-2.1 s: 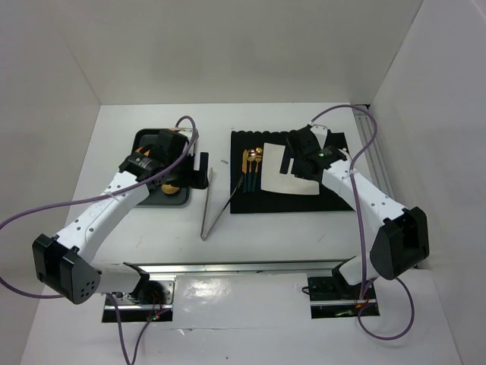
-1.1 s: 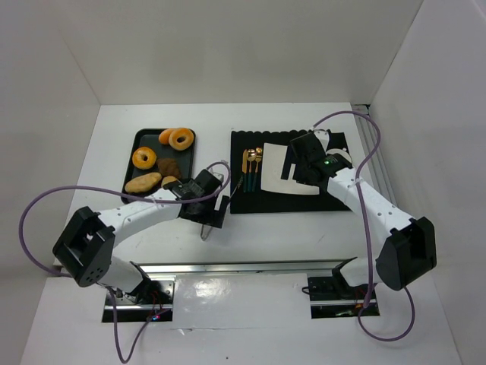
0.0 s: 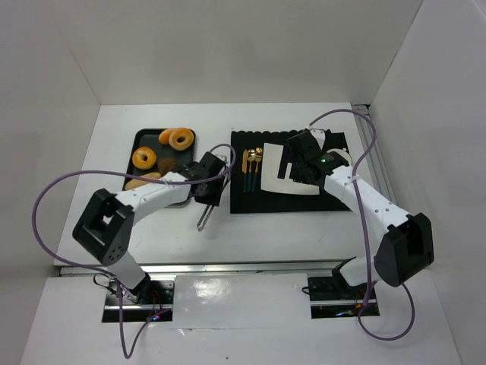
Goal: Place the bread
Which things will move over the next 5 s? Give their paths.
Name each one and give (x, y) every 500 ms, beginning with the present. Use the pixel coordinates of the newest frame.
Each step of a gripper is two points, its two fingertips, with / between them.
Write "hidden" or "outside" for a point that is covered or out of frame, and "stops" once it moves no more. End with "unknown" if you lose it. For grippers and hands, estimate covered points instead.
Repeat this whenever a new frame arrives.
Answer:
metal tongs: (213, 196) (188, 161) (164, 152) (167, 150) (167, 147) (173, 147) (206, 159) (260, 180) (270, 173) (273, 171) (218, 150)
light orange bagel: (181, 138) (181, 138) (181, 138) (181, 138) (181, 137) (192, 134) (241, 143) (294, 172) (300, 167) stops
robot's left gripper: (209, 202)/(217, 203) (182, 170)/(190, 169) (158, 163)/(169, 161) (160, 155)/(171, 152) (163, 155)/(172, 152) (160, 145)/(165, 144) (204, 163)/(209, 163) (257, 184)/(262, 186) (273, 169)/(278, 171) (267, 172)/(277, 174) (217, 153)/(229, 154)
robot's right gripper: (284, 174)/(310, 179) (282, 175)/(308, 179) (281, 176)/(307, 180) (279, 174)/(305, 177) (277, 171)/(303, 175) (275, 170)/(301, 174) (297, 146)/(325, 155) (319, 145)/(347, 158) (320, 147)/(348, 160) (319, 150)/(347, 163) (317, 153)/(345, 166)

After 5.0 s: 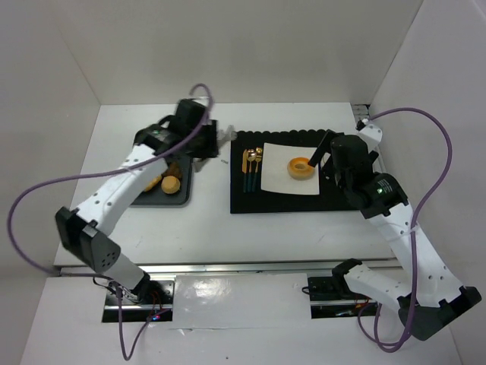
metal tongs: (215, 149) (141, 160) (146, 158) (149, 158) (150, 157) (148, 154) (187, 156) (254, 165) (268, 165) (253, 164) (214, 177)
golden yellow bagel: hidden (144, 157) (144, 157) (144, 157) (144, 158) (144, 153) (189, 152) (262, 160) (277, 164) stops
robot's left gripper: (207, 151)/(219, 152) (137, 165)/(149, 161) (140, 163)/(152, 160) (145, 160)/(157, 157) (145, 162)/(158, 160) (145, 158)/(153, 157) (182, 150)/(190, 150) (254, 167)/(261, 168) (263, 168)/(273, 170) (256, 155)/(268, 157) (204, 182)/(216, 185)
robot's right gripper: (317, 153)/(344, 166) (308, 152)/(334, 164) (305, 152)/(331, 164) (302, 153)/(329, 165) (301, 156)/(327, 167) (301, 156)/(327, 168) (304, 155)/(330, 167) (328, 145)/(356, 160) (332, 149)/(361, 164) (329, 149)/(358, 164) (323, 153)/(351, 166)

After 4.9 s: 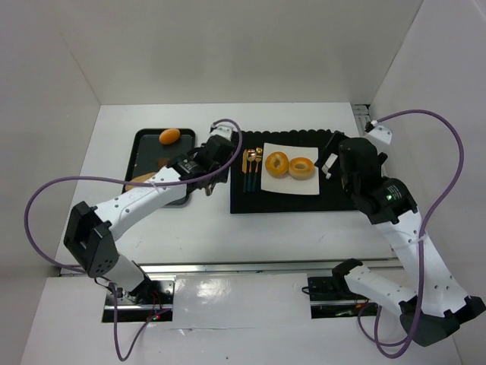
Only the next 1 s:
metal tongs: (216, 168) (209, 199) (207, 201)
robot's left gripper: (212, 170)/(223, 172) (197, 194)/(220, 198) (188, 165)/(213, 165)
robot's right gripper: (324, 153)/(352, 167) (318, 155)/(346, 168) (302, 165)/(329, 174)

